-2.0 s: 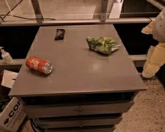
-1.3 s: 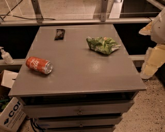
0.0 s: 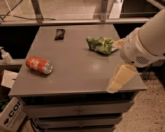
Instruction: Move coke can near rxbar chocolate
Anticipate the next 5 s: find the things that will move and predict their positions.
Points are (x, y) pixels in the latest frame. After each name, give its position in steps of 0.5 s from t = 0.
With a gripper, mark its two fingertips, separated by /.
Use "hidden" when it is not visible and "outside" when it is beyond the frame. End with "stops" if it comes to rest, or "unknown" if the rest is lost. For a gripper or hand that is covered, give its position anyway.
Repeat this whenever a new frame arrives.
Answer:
red coke can: (39, 65) (39, 65) (39, 65) (39, 65) (39, 65) (39, 65) (39, 65) (38, 64) (41, 61) (46, 56) (53, 50)
robot gripper: (110, 91)/(112, 45) (89, 89)/(98, 48) (70, 87)/(83, 49) (53, 86)/(69, 50) (37, 86)/(55, 51) (36, 86)/(55, 51) (34, 84)/(55, 53) (34, 74)/(49, 56) (36, 67)/(48, 54) (41, 61)/(53, 51) (48, 56)/(60, 46)

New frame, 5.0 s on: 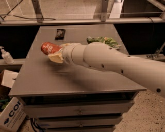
red coke can: (53, 50) (56, 51) (60, 48) (62, 44) (63, 42) (64, 40) (66, 36) (67, 34) (70, 33) (74, 33) (74, 33)
robot gripper: (48, 56)/(60, 46) (51, 56)/(63, 47) (55, 53)/(67, 44) (58, 49)/(69, 41) (59, 47)/(70, 40) (60, 45)/(71, 38) (61, 40)/(72, 34) (62, 38)/(73, 32) (60, 38)/(76, 31) (57, 41)/(81, 30) (56, 41)/(82, 30)

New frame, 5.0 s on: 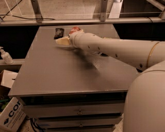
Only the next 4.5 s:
red coke can: (74, 33) (71, 33) (67, 33) (68, 33) (69, 34) (68, 34) (69, 34) stops
green chip bag: (103, 45) (103, 45) (103, 45) (103, 45) (103, 45) (104, 45) (106, 45) (111, 46) (115, 46) (118, 46)
robot gripper: (56, 41)/(82, 30) (51, 41)/(77, 30) (45, 41)/(72, 30) (47, 42)/(74, 30) (49, 43)/(76, 31) (54, 42)/(81, 32) (59, 42)/(86, 31) (65, 41)/(94, 31) (72, 40)/(102, 30) (76, 40)/(107, 30)

